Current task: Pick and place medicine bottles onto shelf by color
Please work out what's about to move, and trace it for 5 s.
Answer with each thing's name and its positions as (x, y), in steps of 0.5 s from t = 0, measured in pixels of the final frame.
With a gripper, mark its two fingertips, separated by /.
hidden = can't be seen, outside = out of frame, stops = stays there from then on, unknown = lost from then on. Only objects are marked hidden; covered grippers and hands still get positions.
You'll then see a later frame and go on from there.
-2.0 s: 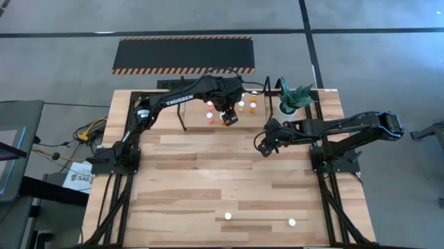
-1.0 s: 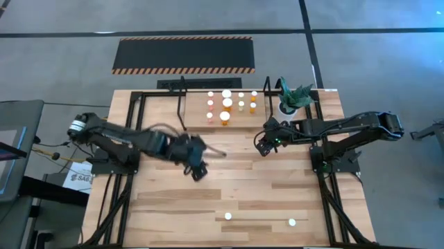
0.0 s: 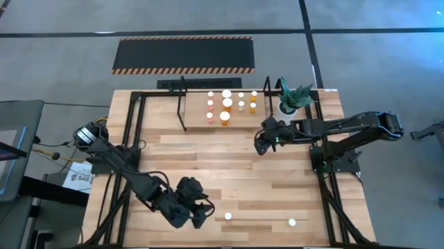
robot's left gripper: (209, 196)/(213, 205) (208, 195)/(213, 204) (205, 192)/(210, 201) (205, 193)/(210, 202) (205, 194)/(210, 203) (205, 194)/(210, 202) (204, 194)/(210, 202) (203, 191)/(209, 200) (205, 177)/(210, 185) (198, 159)/(204, 167) (188, 147)/(193, 156)
robot's right gripper: (254, 140)/(260, 135) (252, 151)/(257, 147) (285, 199)/(288, 195) (292, 221)/(298, 213) (290, 228)/(296, 219) (288, 231)/(293, 222) (288, 227)/(290, 223) (276, 204)/(277, 198) (256, 163)/(258, 157) (253, 137)/(254, 131) (242, 128)/(243, 122)

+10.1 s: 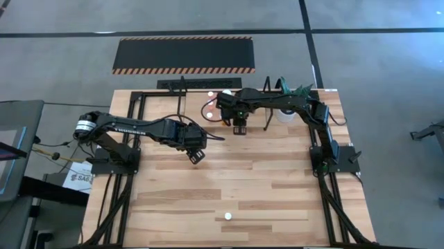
robot's left gripper: (190, 140)/(196, 147) (190, 140)/(196, 147) (190, 140)/(196, 148) (191, 140)/(197, 147) (191, 140)/(197, 147) (192, 143)/(198, 150) (204, 149)/(209, 157) (221, 179)/(225, 187) (232, 215)/(237, 224) (231, 212)/(235, 223) (229, 209)/(233, 219)
robot's right gripper: (239, 123)/(239, 117) (237, 122)/(238, 115) (238, 120)/(239, 114) (238, 120)/(239, 114) (239, 122)/(240, 113) (239, 111)/(241, 101) (261, 106)/(266, 96) (287, 141)/(291, 131) (301, 173)/(303, 162) (302, 175)/(304, 163) (300, 178)/(301, 167)

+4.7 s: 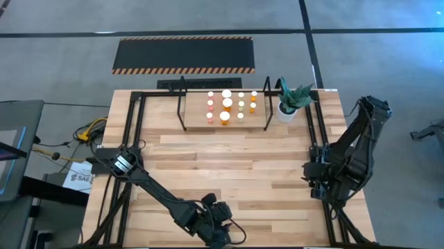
robot's left gripper: (228, 211)/(232, 222) (228, 209)/(232, 219) (228, 209)/(233, 218) (230, 215)/(231, 219) (235, 212)/(237, 217) (253, 191)/(254, 195) (259, 157)/(260, 162) (259, 130)/(259, 134) (256, 125)/(255, 129) (260, 122)/(260, 127) (260, 121)/(259, 125)
robot's right gripper: (302, 176)/(303, 164) (298, 180)/(299, 169) (295, 186)/(294, 178) (292, 183)/(291, 178) (291, 181)/(292, 176) (287, 178)/(288, 173) (281, 167)/(282, 162) stops

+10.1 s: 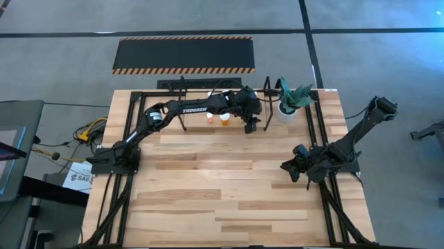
robot's left gripper: (259, 114)/(260, 120) (262, 109)/(263, 116) (249, 98)/(251, 104) (206, 96)/(211, 103) (182, 112)/(186, 117) (175, 120)/(178, 125) (176, 125)/(179, 129) (175, 133)/(179, 137) stops
robot's right gripper: (280, 167)/(282, 164) (280, 167)/(282, 164) (280, 167)/(282, 164) (280, 167)/(282, 164) (280, 167)/(282, 164) (280, 167)/(282, 164) (280, 167)/(282, 164) (280, 167)/(282, 164) (281, 171)/(283, 168) (281, 158)/(280, 153) (283, 129)/(283, 125)

